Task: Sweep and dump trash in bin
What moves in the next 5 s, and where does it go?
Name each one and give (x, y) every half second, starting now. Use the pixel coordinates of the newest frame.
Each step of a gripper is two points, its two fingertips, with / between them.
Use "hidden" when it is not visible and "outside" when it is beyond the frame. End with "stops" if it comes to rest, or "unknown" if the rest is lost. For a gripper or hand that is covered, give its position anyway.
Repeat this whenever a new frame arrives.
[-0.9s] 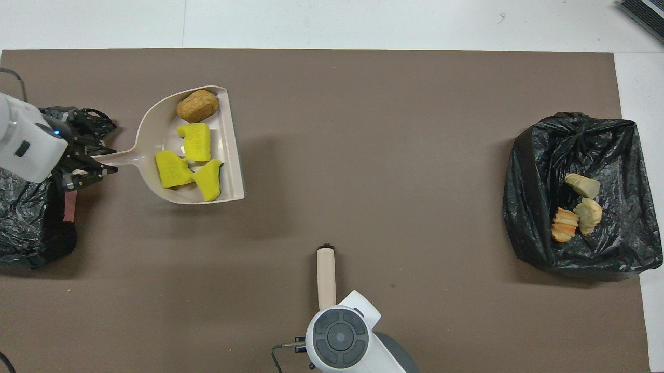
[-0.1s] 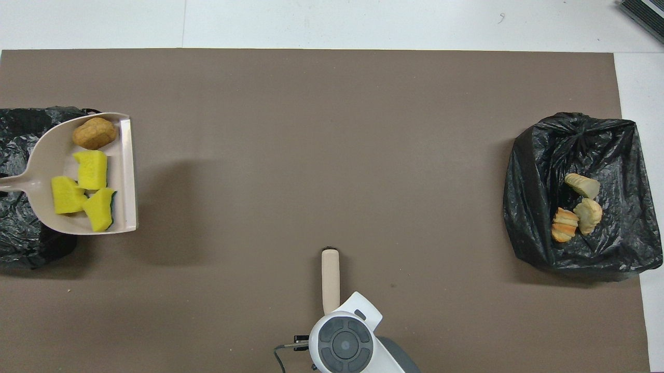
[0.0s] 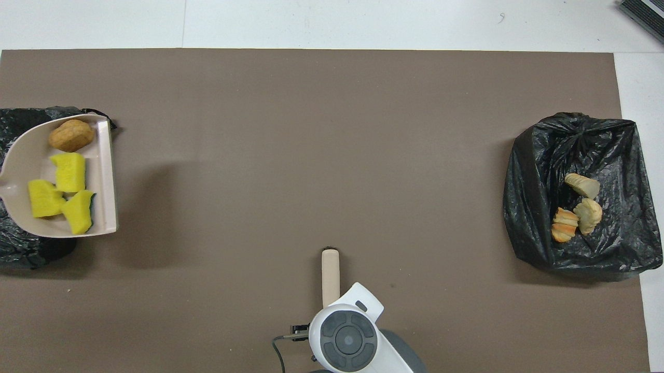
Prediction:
beige dustpan: (50, 177) (13, 193) hidden hidden hidden hidden hidden (50, 137) (106, 128) (192, 128) (256, 128)
brown potato: (72, 135) hidden hidden (22, 151) (31, 154) (31, 154) (31, 154) hidden hidden hidden (31, 154)
robot's left gripper: outside outside outside outside outside outside outside outside (44, 172)/(33, 159) (161, 182)/(146, 177) (245, 181)/(230, 178)
robot's right gripper: (349, 327)/(308, 328) (384, 259)/(342, 255) (443, 210)/(398, 206) (540, 175)/(489, 175) (630, 181)/(567, 177) (660, 184)/(597, 178) outside/(608, 181) outside/(605, 185) stops

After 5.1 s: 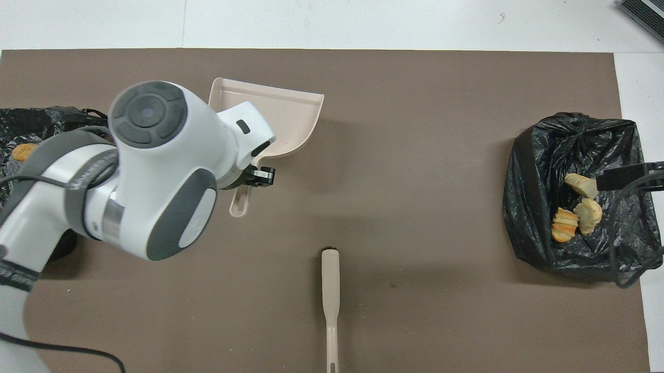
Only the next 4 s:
beige dustpan: (262, 128) (298, 139) (302, 145) stops
robot's left gripper: (253, 180)/(238, 178) (301, 183)/(288, 183) (309, 185)/(291, 186) (284, 152)/(243, 159) (213, 132)/(170, 141) (154, 142)/(107, 144) (92, 154)/(39, 154) (54, 176)/outside (48, 181)/outside

